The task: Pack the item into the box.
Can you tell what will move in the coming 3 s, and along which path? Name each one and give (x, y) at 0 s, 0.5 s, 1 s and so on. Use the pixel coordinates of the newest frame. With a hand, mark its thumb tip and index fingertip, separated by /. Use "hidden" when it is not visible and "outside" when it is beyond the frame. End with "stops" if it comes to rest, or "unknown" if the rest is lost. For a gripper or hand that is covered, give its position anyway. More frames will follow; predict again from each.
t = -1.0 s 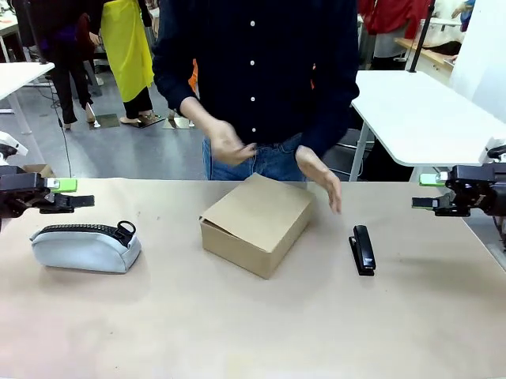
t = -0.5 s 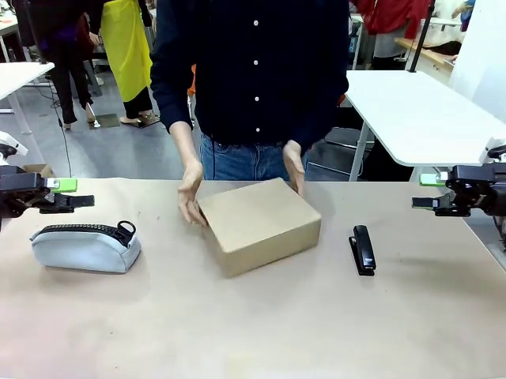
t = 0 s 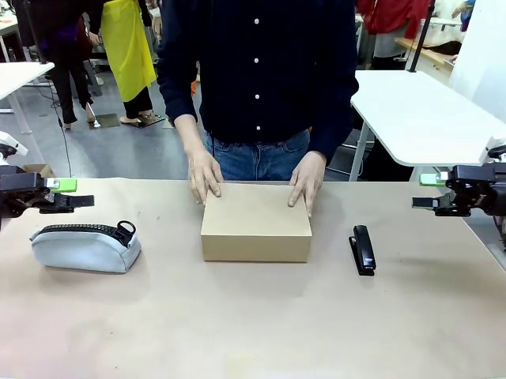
hand on the left: (221, 181)/(219, 195) (222, 181)/(217, 198) (221, 172)/(216, 188) (217, 158)/(217, 169) (208, 160)/(208, 169) (194, 173)/(193, 183) (183, 183)/(180, 194)
hand on the right: (292, 184)/(291, 205) (292, 186)/(294, 206) (292, 177)/(295, 194) (292, 160)/(293, 174) (292, 161)/(293, 174) (292, 173)/(295, 185) (293, 183)/(297, 194)

